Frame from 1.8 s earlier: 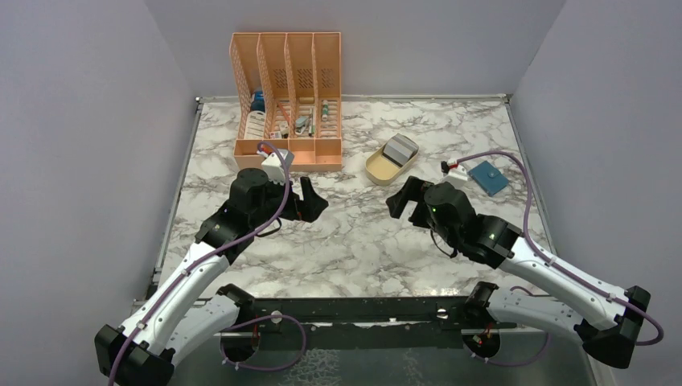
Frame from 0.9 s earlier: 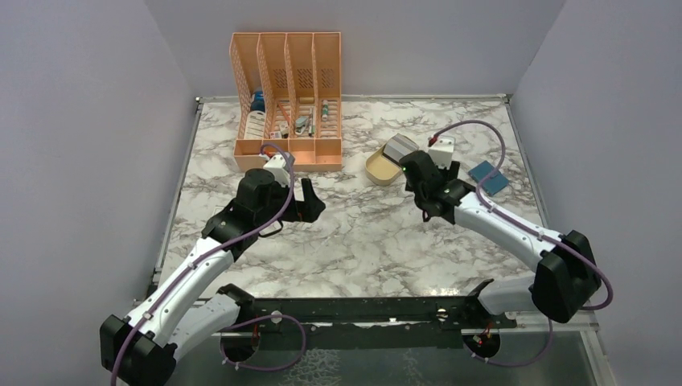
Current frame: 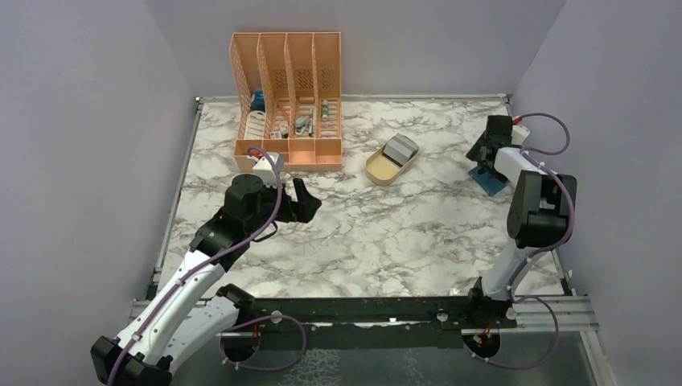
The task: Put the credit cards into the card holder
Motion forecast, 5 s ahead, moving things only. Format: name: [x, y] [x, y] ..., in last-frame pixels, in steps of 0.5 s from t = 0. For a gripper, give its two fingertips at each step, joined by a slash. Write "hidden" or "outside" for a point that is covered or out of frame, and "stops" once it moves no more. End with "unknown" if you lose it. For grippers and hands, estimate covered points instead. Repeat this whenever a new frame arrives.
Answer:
blue card holder: [488, 178] [488, 178] [483, 182] [472, 192] [447, 207] [413, 217] [395, 219] [382, 219] [363, 227] stops
robot's left gripper: [292, 197]/[320, 201] [292, 197]/[320, 201] [292, 197]/[320, 201] [292, 199]/[320, 202] [299, 205]/[325, 210] [303, 205]/[327, 212] [312, 215]/[332, 217] [316, 218]/[332, 219] [322, 222]/[332, 220] [342, 215]/[342, 215] [346, 217]/[346, 217]
robot's right gripper: [476, 160]/[499, 176] [478, 157]/[503, 171] [475, 161]/[499, 174] [468, 178]/[489, 191] [443, 189]/[461, 201] [401, 206]/[419, 216] [382, 222]/[398, 227] [381, 214]/[399, 217] [358, 221]/[372, 219] [359, 218]/[370, 216] [357, 227]/[366, 225]

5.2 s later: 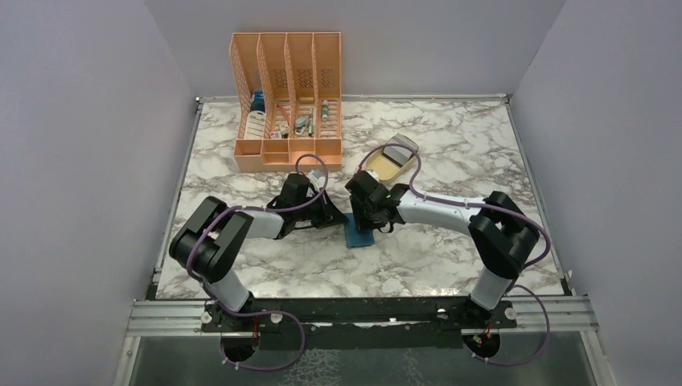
robot's left gripper: [347, 219]/[347, 219] [349, 220]/[349, 220] [349, 220]/[349, 220] [340, 218]/[347, 215] [326, 212]/[341, 207] [328, 222]/[342, 218] [323, 216]/[339, 212] [325, 217]/[341, 213] [327, 224]/[341, 220] [331, 226]/[344, 222] [341, 227]/[347, 225]
robot's right gripper: [357, 228]/[367, 226] [363, 226]/[368, 225] [369, 223]/[370, 223] [370, 216]/[371, 216] [362, 212]/[363, 212] [369, 215]/[370, 215] [362, 213]/[363, 213] [364, 211]/[365, 211] [376, 211]/[378, 211] [387, 211]/[388, 211] [389, 215]/[390, 215]

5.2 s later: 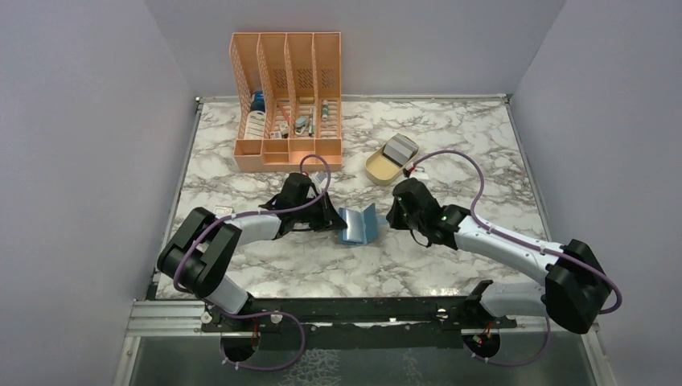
robot's right gripper: [389, 216]/[390, 216] [383, 221]/[388, 221] [365, 223]/[376, 223] [350, 217]/[356, 217] [356, 229]/[361, 228] [357, 231]/[362, 231] [358, 233]/[362, 233] [358, 234]/[363, 234] [358, 233]/[365, 233] [349, 231]/[364, 230] [347, 235]/[362, 234]

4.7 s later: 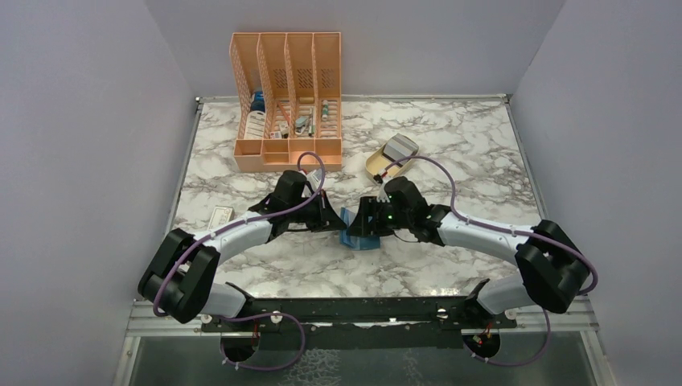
robot's right gripper: [348, 232]/[362, 231] [346, 236]/[361, 236] [345, 237]/[360, 237] [346, 238]/[359, 238] [347, 239]/[360, 239] [345, 240]/[359, 240] [349, 243]/[360, 243] [353, 242]/[362, 242] [366, 237]/[378, 237] [354, 225]/[364, 224] [357, 228]/[367, 228]

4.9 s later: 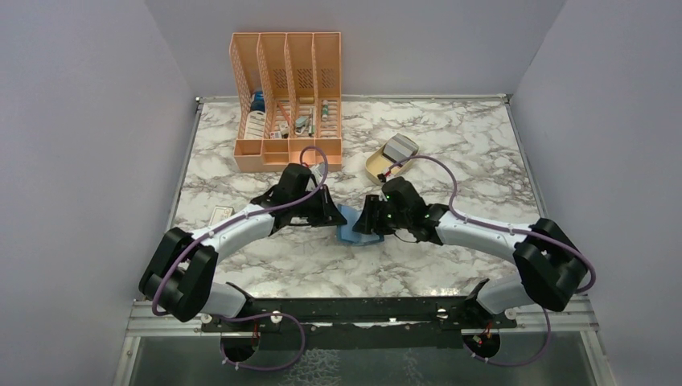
blue card holder: [360, 226] [360, 232] [360, 235] [357, 236] [355, 236] [355, 236] [353, 242] [349, 249] stops
robot's left gripper: [345, 222]/[346, 221] [345, 229]/[345, 229] [338, 233]/[348, 230] [336, 232]/[344, 230] [338, 229]/[338, 229] [338, 230]/[338, 230] [338, 238]/[338, 238] stops
robot's right gripper: [354, 228]/[365, 229] [360, 233]/[367, 233] [354, 235]/[361, 235] [352, 237]/[358, 237] [363, 238]/[370, 238] [364, 225]/[371, 225] [366, 162]/[374, 161] [391, 147]/[408, 142] [390, 146]/[407, 137] [391, 150]/[406, 140] [396, 153]/[409, 143]

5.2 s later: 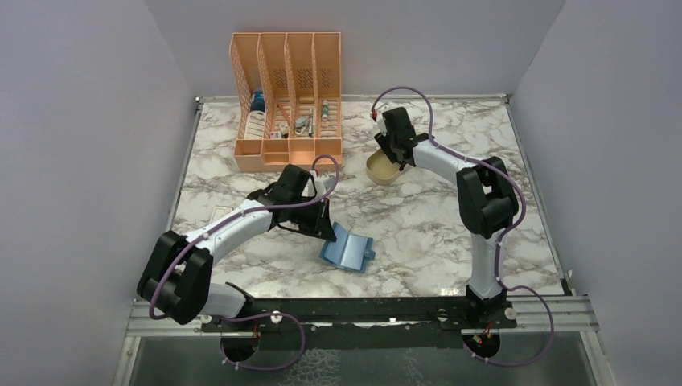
blue card holder: [347, 250] [347, 249] [347, 249] [347, 248] [348, 248] [354, 242] [365, 232] stops
grey credit card with black stripe: hidden hidden hidden [399, 151] [399, 152] [399, 156] [391, 179] [377, 219] [373, 230] stops
robot's left gripper: [335, 239]/[335, 239] [335, 238]/[335, 238] [335, 238]/[335, 238] [335, 238]/[335, 238] [335, 238]/[335, 238] [339, 235]/[339, 235] [350, 226]/[350, 226] [343, 230]/[349, 228] [335, 234]/[339, 233] stops
robot's right gripper: [396, 152]/[409, 143] [399, 150]/[408, 144] [401, 149]/[406, 145] [402, 146]/[406, 144] [401, 140]/[403, 139] [400, 141]/[401, 141] [395, 178]/[396, 178] [379, 218]/[380, 218] [376, 223]/[377, 223] [375, 227]/[375, 227] [372, 229]/[373, 230]

